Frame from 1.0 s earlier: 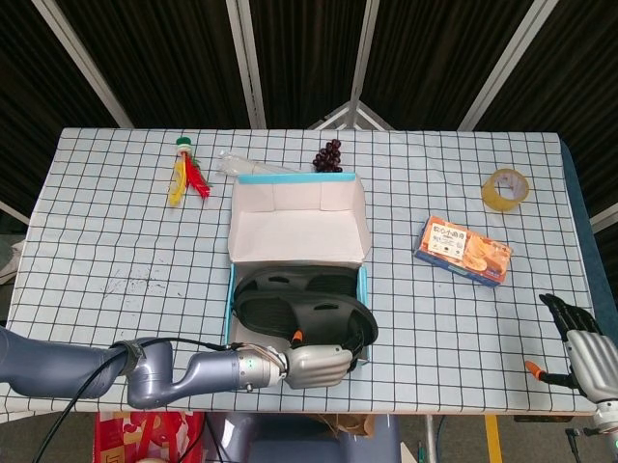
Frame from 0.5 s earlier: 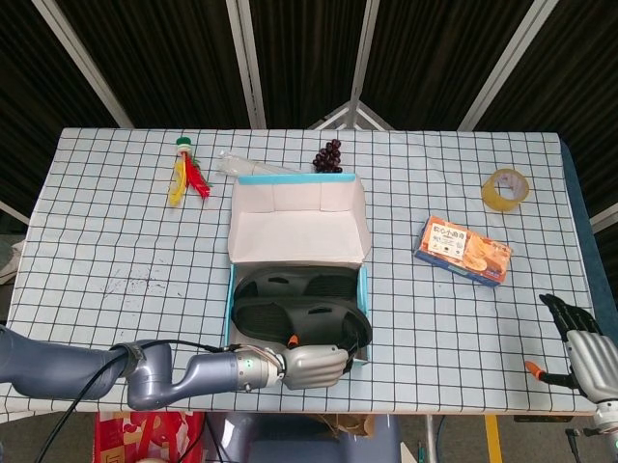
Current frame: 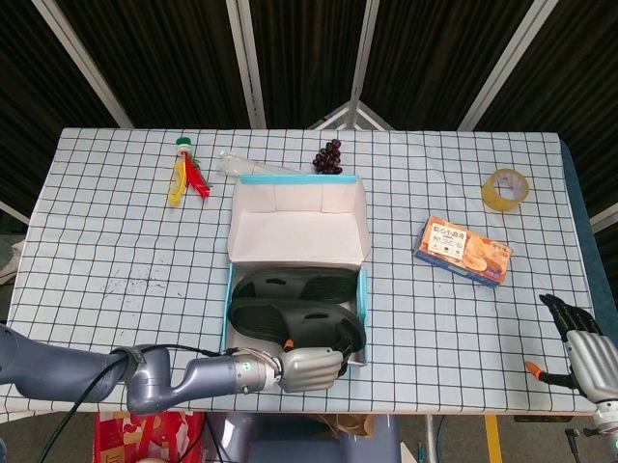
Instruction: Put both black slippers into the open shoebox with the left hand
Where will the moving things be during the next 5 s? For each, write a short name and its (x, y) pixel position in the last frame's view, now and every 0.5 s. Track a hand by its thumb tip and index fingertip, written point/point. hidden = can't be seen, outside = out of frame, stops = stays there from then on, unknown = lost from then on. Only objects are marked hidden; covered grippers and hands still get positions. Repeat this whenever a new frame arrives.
open blue shoebox: (296, 271) (288, 273) (284, 274) (282, 276) (280, 278) (278, 277) (277, 273) stops
black slipper: (297, 326) (291, 330) (287, 330) (284, 331) (280, 332) (279, 329) (278, 325) stops
black slipper: (295, 288) (287, 291) (283, 292) (281, 294) (279, 296) (277, 295) (276, 292) stops
left hand: (290, 340)/(350, 340) (285, 344)/(343, 343) (284, 343)/(339, 338) (285, 344)/(336, 337) (285, 344)/(334, 337) (287, 342)/(334, 333) (287, 338)/(331, 324) (286, 335)/(326, 316) (286, 335)/(322, 310) (284, 333)/(308, 303) (265, 325)/(278, 294)

